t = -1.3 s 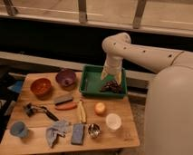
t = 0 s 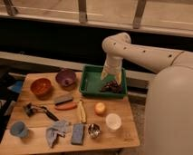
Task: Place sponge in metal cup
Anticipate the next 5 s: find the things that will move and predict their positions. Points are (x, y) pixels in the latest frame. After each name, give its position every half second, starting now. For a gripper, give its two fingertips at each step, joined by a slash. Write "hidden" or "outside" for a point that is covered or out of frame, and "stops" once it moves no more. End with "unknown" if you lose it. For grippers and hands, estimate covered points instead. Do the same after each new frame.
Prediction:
robot's right gripper: (103, 80)/(120, 84) (103, 80)/(120, 84) (102, 82)/(119, 86) (91, 94)/(109, 97) (81, 106)/(100, 108) (80, 107)/(99, 108) (72, 117)/(92, 116) (68, 123)/(87, 121) (68, 127)/(87, 124) (70, 128)/(88, 126) (72, 129)/(88, 128)

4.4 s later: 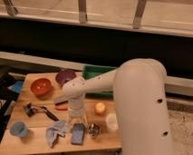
blue sponge: (78, 134) (78, 134) (78, 132) (79, 124) (82, 115) (89, 115) (94, 121) (95, 125) (94, 128) (92, 130) (92, 129)
robot's right gripper: (69, 128)/(88, 126) (71, 129)/(88, 127) (77, 128)/(84, 128) (80, 120)/(82, 120) (83, 107)/(84, 107) (92, 109)/(93, 109) (97, 115)/(98, 115) (98, 119)/(100, 119) (96, 123)/(98, 123) (88, 125)/(102, 125) (85, 123)/(104, 123)

